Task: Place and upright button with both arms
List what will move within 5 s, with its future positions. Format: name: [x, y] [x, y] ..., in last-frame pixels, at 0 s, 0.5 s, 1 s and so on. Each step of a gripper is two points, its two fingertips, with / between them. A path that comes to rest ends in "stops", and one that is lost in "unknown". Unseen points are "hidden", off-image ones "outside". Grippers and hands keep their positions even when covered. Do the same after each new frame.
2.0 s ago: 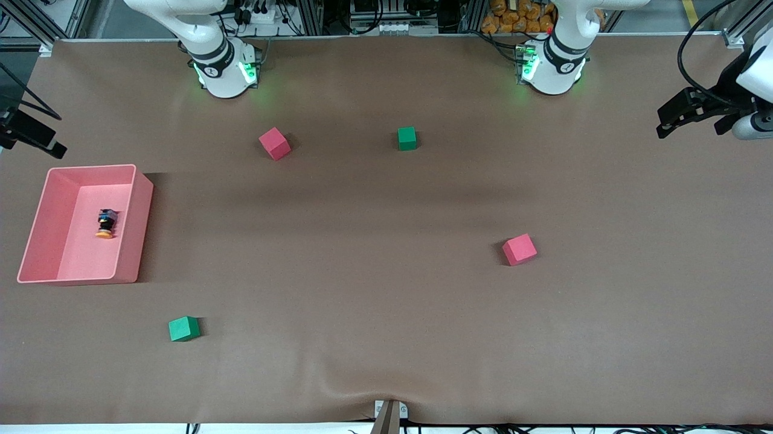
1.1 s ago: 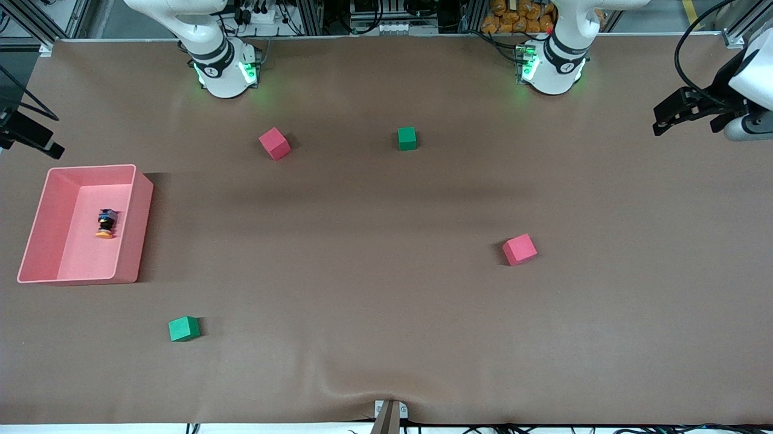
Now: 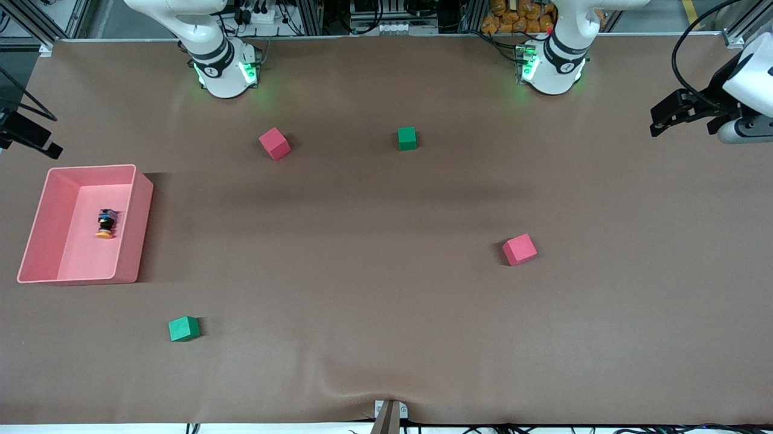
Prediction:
black button with orange cap: [106, 223] [106, 223] [106, 223] [106, 223] [106, 223] [106, 223] [106, 223] [102, 223] [99, 223] [88, 221] [116, 223]
robot's right gripper: [12, 144]/[58, 154] [9, 144]/[55, 154] [10, 145]/[55, 155] [16, 172]/[56, 181] [29, 212]/[66, 215] [48, 222]/[80, 222] [74, 225]/[103, 224] [88, 227]/[114, 227] [101, 228]/[110, 228] [77, 225]/[86, 224] [108, 227]/[119, 226]

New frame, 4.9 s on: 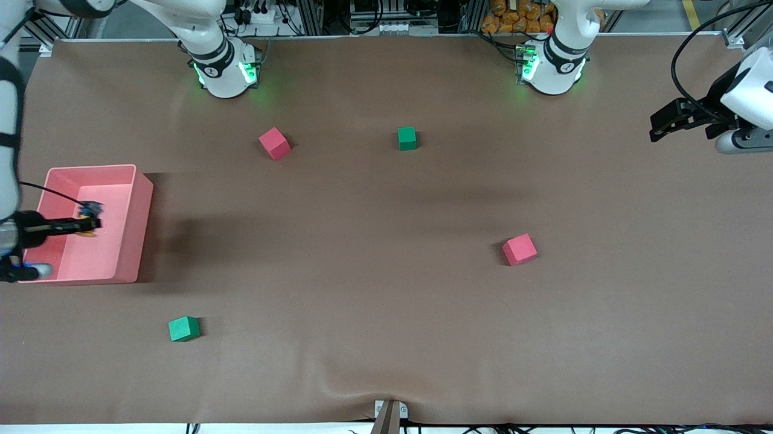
black button with orange cap: [88, 219] [221, 234] [290, 231] [358, 227] [377, 227] [377, 227] [377, 227] [377, 227] hidden hidden hidden
robot's left gripper: [653, 138]/[706, 135] [638, 153]/[688, 151] [626, 168]/[673, 165] [577, 187]/[617, 187] [540, 186]/[579, 190] [476, 190]/[513, 194] [421, 208]/[455, 210] [392, 215]/[424, 216] [374, 220]/[406, 221] [364, 221]/[394, 222] [363, 223]/[389, 223]
robot's right gripper: [87, 223]/[99, 223] [222, 240]/[234, 238] [340, 240]/[352, 238] [373, 230]/[384, 229] [363, 233]/[391, 230] [323, 240]/[359, 239] [201, 238]/[237, 248] [75, 195]/[115, 206] [46, 151]/[86, 166] [41, 148]/[86, 157] [30, 141]/[78, 150]

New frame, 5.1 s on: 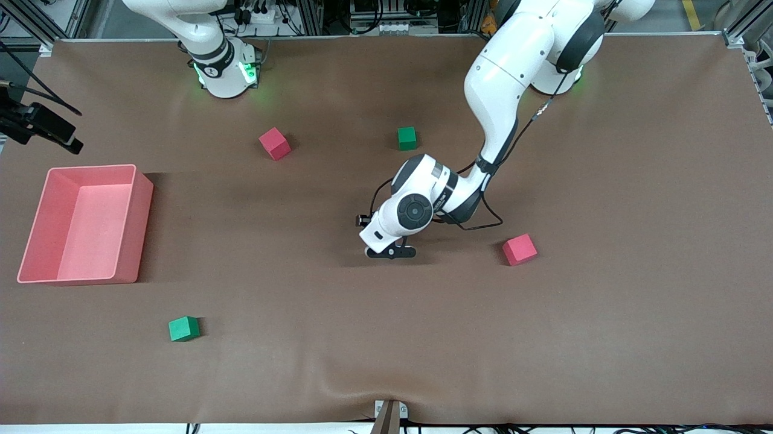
robot's left gripper: [363, 223]/[389, 223] [363, 222]/[385, 221] [366, 221]/[383, 220] [369, 221]/[380, 220] [364, 226]/[375, 226] [350, 236]/[362, 234] [350, 239]/[362, 237] [354, 248]/[365, 246] [362, 252]/[373, 252] [363, 252]/[378, 251] [341, 236]/[372, 233]

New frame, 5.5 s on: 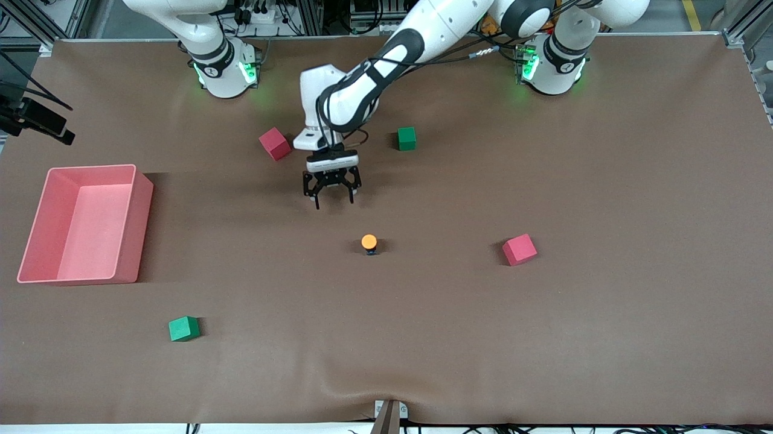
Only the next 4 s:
robot's left gripper: [318, 207]/[349, 201] [320, 195]/[355, 186] [388, 196]/[431, 184] [481, 170]/[534, 162] [575, 150]/[630, 150] [612, 134]/[665, 134] [633, 137]/[685, 134] [658, 137]/[711, 135] [663, 133]/[718, 131]

